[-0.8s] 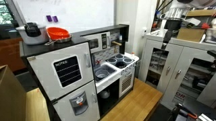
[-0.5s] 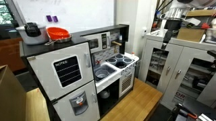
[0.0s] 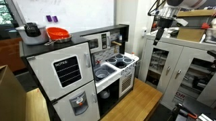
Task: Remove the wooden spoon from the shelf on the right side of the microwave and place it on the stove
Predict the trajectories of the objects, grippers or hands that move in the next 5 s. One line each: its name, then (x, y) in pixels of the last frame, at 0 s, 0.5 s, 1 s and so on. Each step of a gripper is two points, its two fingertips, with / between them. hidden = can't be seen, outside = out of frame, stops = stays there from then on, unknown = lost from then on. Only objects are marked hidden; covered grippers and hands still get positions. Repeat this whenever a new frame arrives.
gripper: (155, 42)/(155, 45) (137, 37)/(135, 42) (136, 37)/(134, 41) (132, 44)/(126, 47) (128, 44)/(120, 45) (126, 41)/(119, 43) (126, 43)/(119, 44) (123, 44)/(117, 45) (121, 44)/(118, 45) (121, 44)/(119, 45) (124, 43)/(122, 44)

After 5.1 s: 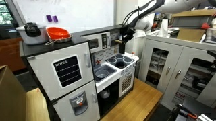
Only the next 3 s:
wooden spoon: (119, 42) (124, 48) (128, 53) (128, 56) (126, 57) stops
gripper: (125, 43)/(123, 44) (134, 47)/(131, 47) (139, 55)/(136, 56) (132, 59)/(130, 60) (130, 59)/(128, 59) (131, 57)/(128, 57) (130, 57)/(127, 57)

